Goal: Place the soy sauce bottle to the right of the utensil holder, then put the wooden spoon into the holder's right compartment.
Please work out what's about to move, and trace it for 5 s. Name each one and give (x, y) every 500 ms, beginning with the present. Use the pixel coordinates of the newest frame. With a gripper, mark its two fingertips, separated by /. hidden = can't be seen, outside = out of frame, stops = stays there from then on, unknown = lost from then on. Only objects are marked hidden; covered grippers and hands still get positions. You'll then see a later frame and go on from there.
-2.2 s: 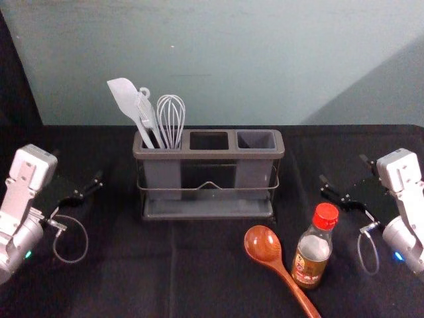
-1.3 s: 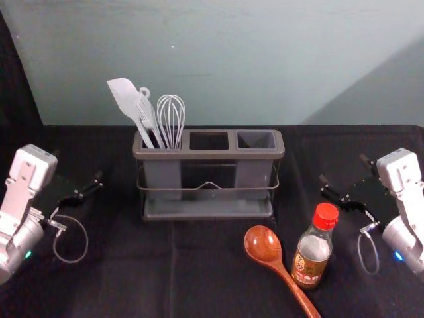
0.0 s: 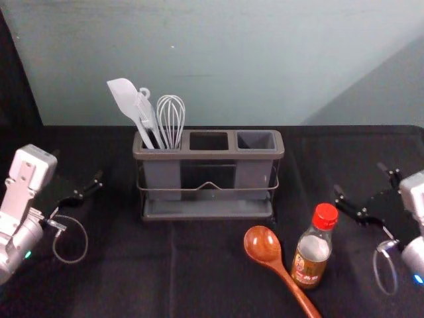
soy sauce bottle with red cap: (314, 248) (314, 248) (314, 248) (314, 248) (314, 248) (314, 248) (314, 248) (312, 247) (312, 241) (318, 222) (318, 201)
robot's right gripper: (337, 187)/(378, 165) (362, 211)/(407, 188) (352, 237)/(392, 208) (319, 238)/(356, 207) (299, 227)/(334, 197) (293, 223)/(328, 195) (296, 221)/(330, 194) (302, 215)/(322, 199) (310, 209)/(324, 198) (317, 188)/(331, 178) (318, 164)/(333, 155)

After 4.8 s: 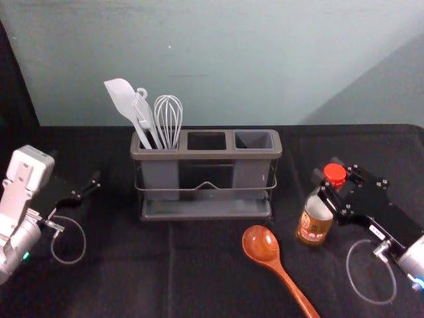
soy sauce bottle with red cap: (320, 207) (316, 191) (309, 184) (305, 180) (302, 177) (299, 175) (299, 176) (297, 176) stops
robot's right gripper: (317, 173)/(332, 163) (313, 157)/(328, 149) (305, 150)/(319, 143) (299, 145)/(312, 138) (297, 142)/(311, 134) (298, 141)/(311, 134) (298, 140)/(311, 134) (296, 139)/(313, 131) (300, 128)/(336, 111) (282, 170)/(321, 145) (271, 195)/(310, 170)

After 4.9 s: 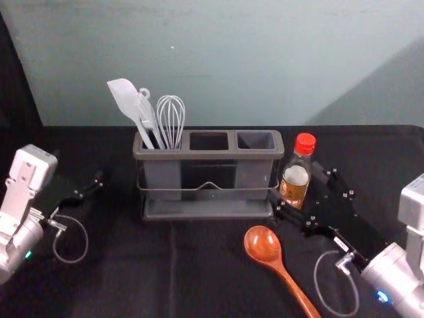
robot's right gripper: (272, 192)/(311, 166) (264, 217)/(303, 191) (264, 217)/(303, 191) (261, 226)/(299, 201) (265, 254)/(303, 230) (257, 260)/(293, 237) (247, 255)/(282, 234) (243, 254)/(277, 233) (241, 252)/(275, 231) stops

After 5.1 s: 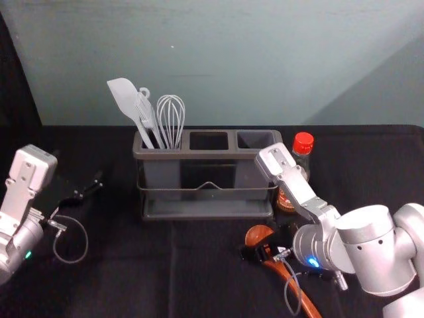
wooden spoon: (280, 268) (277, 264) (268, 253) (280, 230) (288, 213) (290, 211) (290, 211) (295, 177) (286, 112) (268, 77) (263, 91)
robot's right gripper: (241, 250)/(271, 231) (241, 245)/(270, 226) (229, 231)/(260, 208) (244, 207)/(277, 181) (260, 184)/(297, 157) (262, 184)/(300, 157) (261, 184)/(299, 157) (267, 156)/(305, 127) (260, 83)/(295, 57) (239, 37)/(273, 12) (234, 40)/(268, 19)

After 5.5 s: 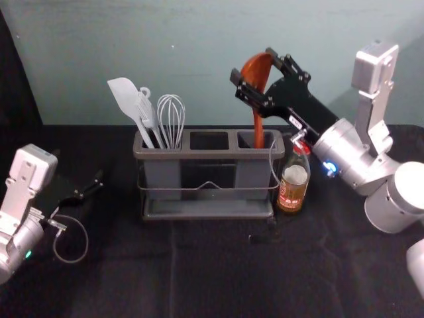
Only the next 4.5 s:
wooden spoon: (257, 105) (254, 125) (253, 136) (246, 136) stops
robot's right gripper: (232, 72)/(264, 52) (231, 98)/(261, 79) (230, 107)/(260, 88) (229, 96)/(265, 72) (238, 74)/(279, 46) (313, 48)/(364, 31) (331, 111)/(375, 98) (320, 142)/(359, 128) stops

